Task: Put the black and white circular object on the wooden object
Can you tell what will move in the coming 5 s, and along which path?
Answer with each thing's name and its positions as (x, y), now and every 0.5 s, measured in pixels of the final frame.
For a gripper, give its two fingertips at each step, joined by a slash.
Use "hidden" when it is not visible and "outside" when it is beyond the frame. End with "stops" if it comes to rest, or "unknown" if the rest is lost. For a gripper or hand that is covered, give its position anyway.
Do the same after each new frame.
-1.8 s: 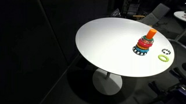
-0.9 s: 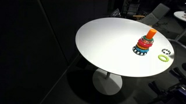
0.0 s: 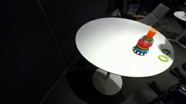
gripper: outside outside outside outside outside/(184, 42) outside/(179, 47) (180, 45)/(172, 48) (174, 47)/(166, 50) (171, 48)/(164, 51) (170, 50)/(163, 52) (169, 51)/(162, 53)

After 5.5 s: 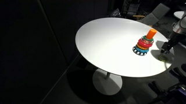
black and white ring: (165, 52) (163, 45) (161, 38) (161, 29) (160, 26) (158, 25) (155, 25) (153, 28) (153, 29) (154, 31) (152, 36)
gripper: (167, 50)/(162, 52) (166, 45)/(161, 47) (164, 37)/(158, 39) (164, 28)/(158, 30) (163, 23)/(157, 24) (160, 23)/(155, 23) (158, 26)/(152, 26) (155, 29)/(150, 29) (154, 30)/(149, 29) (156, 31)/(151, 31) (157, 32)/(151, 34)

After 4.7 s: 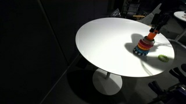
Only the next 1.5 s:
black and white ring: (155, 31) (151, 39) stops
gripper: (156, 32)/(151, 32) (158, 32)/(151, 33) (159, 30)/(152, 32) (164, 24)/(157, 26)

